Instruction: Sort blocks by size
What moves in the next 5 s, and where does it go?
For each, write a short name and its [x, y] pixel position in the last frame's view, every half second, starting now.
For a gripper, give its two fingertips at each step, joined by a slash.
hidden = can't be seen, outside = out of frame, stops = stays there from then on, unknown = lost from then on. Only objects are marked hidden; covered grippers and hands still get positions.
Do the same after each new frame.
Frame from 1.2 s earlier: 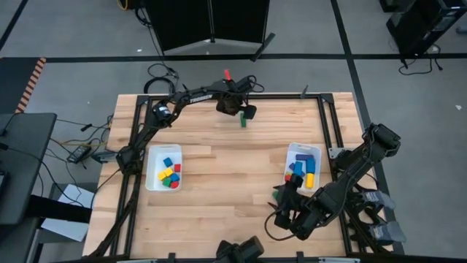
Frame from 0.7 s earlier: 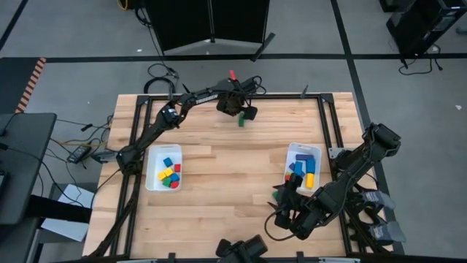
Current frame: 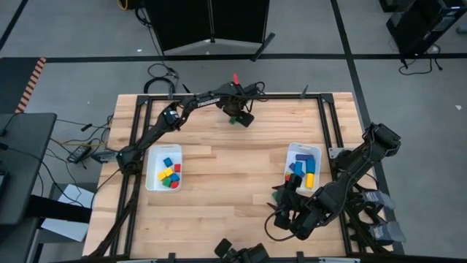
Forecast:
green rectangular block: [236, 118] [262, 131] [287, 146] [298, 161] hidden [289, 165] stops
green rectangular block: [279, 199] [279, 199] [279, 199] [279, 199] [279, 199] [279, 199] [279, 199] [279, 199] hidden [285, 175] [293, 170]
robot's left gripper: [232, 115]/[238, 120] [241, 113]/[243, 116] [288, 148]/[289, 152] [298, 159]/[301, 170] [301, 158]/[301, 159] [242, 149]/[242, 149] [196, 152]/[196, 155] [195, 155]/[195, 157] [193, 157]/[193, 160] [188, 155]/[188, 158] [182, 152]/[182, 155]
robot's right gripper: [268, 203]/[273, 188] [270, 199]/[275, 185] [298, 208]/[296, 192] [302, 219]/[299, 203] [292, 225]/[291, 213] [280, 228]/[280, 220] [277, 214]/[284, 202] [278, 208]/[285, 199] [277, 207]/[279, 203] [283, 186]/[286, 180] [302, 175]/[311, 165]

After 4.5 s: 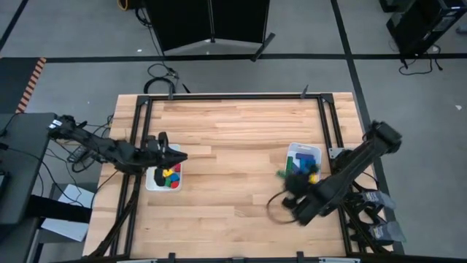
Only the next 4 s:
green rectangular block: [285, 175] [293, 170] [301, 165] stops
robot's left gripper: [188, 155]/[188, 158] [182, 152]/[182, 155] [178, 147]/[178, 148] [180, 146]/[180, 146] [181, 135]/[182, 136] stops
robot's right gripper: [283, 186]/[286, 180] [302, 175]/[311, 165] [297, 154]/[297, 154] [287, 149]/[287, 149] stops

